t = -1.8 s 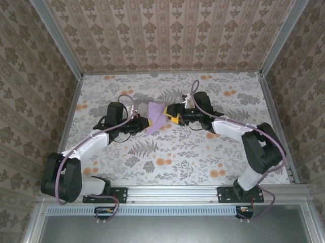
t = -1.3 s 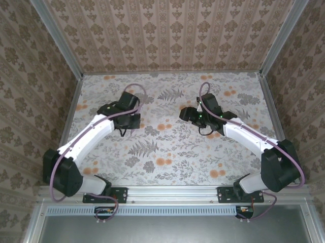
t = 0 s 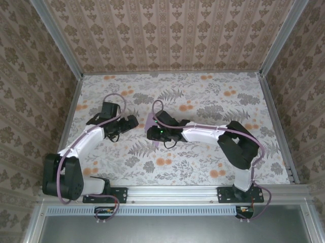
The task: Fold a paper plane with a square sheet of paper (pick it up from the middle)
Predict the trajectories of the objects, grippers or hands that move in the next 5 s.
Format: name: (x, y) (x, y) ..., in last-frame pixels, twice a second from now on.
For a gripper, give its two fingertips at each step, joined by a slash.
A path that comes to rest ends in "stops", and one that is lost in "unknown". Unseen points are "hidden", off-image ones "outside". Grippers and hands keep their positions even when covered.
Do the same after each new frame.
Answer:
purple paper sheet: (155, 128) (155, 130) (162, 131) stops
robot's left gripper: (120, 131)/(135, 124) (118, 135)/(132, 126) (126, 136)/(139, 128) (138, 137)/(151, 129) (144, 138)/(154, 131) (151, 139)/(157, 134) (154, 138)/(158, 135) (157, 137)/(160, 134) (159, 133)/(161, 131) stops
robot's right gripper: (149, 135)/(155, 136) (151, 141)/(157, 141) (168, 144)/(172, 143) (163, 136)/(169, 136) (163, 135)/(168, 135) (166, 134)/(171, 135) (166, 133)/(171, 135) (166, 133)/(171, 135) (166, 133)/(171, 135) (166, 131)/(173, 133) (168, 138)/(176, 134)

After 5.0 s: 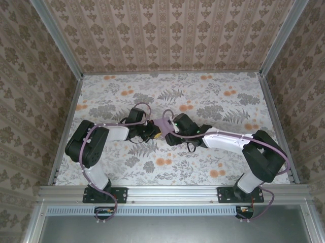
robot's left gripper: (161, 133)/(161, 133) (161, 131)/(161, 131) (161, 132)/(161, 132) (160, 132)/(161, 131) (138, 124)/(141, 118) (143, 133)/(147, 128) (155, 133)/(158, 131) (159, 134)/(161, 132) (161, 137)/(163, 135) stops
robot's right gripper: (168, 138)/(177, 134) (166, 143)/(173, 136) (165, 138)/(170, 133) (167, 136)/(168, 135) (168, 137)/(169, 137) (166, 139)/(167, 138) (166, 139)/(166, 139) (165, 141)/(165, 141) (165, 142)/(165, 142) (164, 142)/(166, 142) (166, 143)/(168, 143)

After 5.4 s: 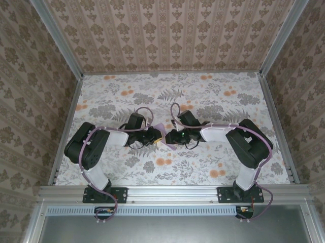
robot's right gripper: (166, 142)/(169, 142) (167, 142)/(168, 142) (167, 144)/(168, 144) (168, 145)/(169, 145) (167, 145)/(169, 145) (168, 147)/(170, 147) (168, 148)/(170, 148) (169, 149)/(171, 149) (170, 151)/(171, 151) (170, 150)/(172, 150) (172, 153)/(172, 153)

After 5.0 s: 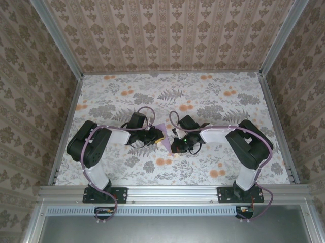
robot's right gripper: (172, 153)/(172, 153) (171, 148)/(172, 148) (164, 147)/(164, 147) (164, 150)/(164, 150) (164, 146)/(164, 146) (165, 147)/(166, 147) (171, 155)/(171, 155) (173, 154)/(173, 154) (165, 146)/(166, 146) stops

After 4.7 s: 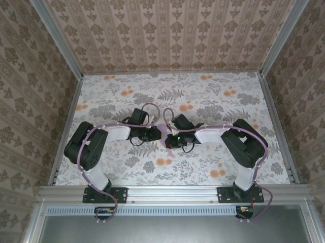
robot's left gripper: (160, 138)/(161, 137) (160, 137)/(161, 137) (153, 128)/(154, 128) (148, 124)/(149, 123) (161, 134)/(161, 134) (155, 131)/(155, 131) (149, 122)/(149, 122) (162, 133)/(162, 133) (162, 133)/(162, 133) (163, 133)/(163, 133) (163, 131)/(164, 131)
robot's right gripper: (166, 146)/(166, 146) (166, 146)/(167, 146) (167, 147)/(167, 147) (167, 147)/(167, 147) (167, 147)/(167, 147) (167, 147)/(168, 147) (168, 148)/(169, 148) (168, 147)/(168, 147) (164, 144)/(164, 144) (168, 149)/(168, 149) (176, 153)/(177, 152)

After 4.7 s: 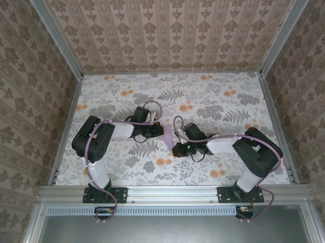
purple paper sheet: (168, 138) (168, 138) (168, 138) (168, 138) (166, 138) (166, 133) (170, 127) (170, 132) (165, 134) stops
robot's left gripper: (163, 133)/(163, 133) (160, 129)/(166, 127) (156, 133)/(169, 130) (160, 134)/(171, 134) (158, 136)/(165, 136) (159, 134)/(159, 134) (164, 127)/(164, 127) (163, 134)/(163, 134) (160, 136)/(160, 136) stops
robot's right gripper: (172, 154)/(172, 154) (174, 143)/(181, 142) (188, 130)/(203, 134) (196, 128)/(212, 133) (196, 128)/(212, 134) (197, 129)/(212, 134) (191, 127)/(204, 132) (173, 132)/(181, 133) (161, 136)/(170, 137) (162, 137)/(174, 137) (162, 140)/(174, 141)

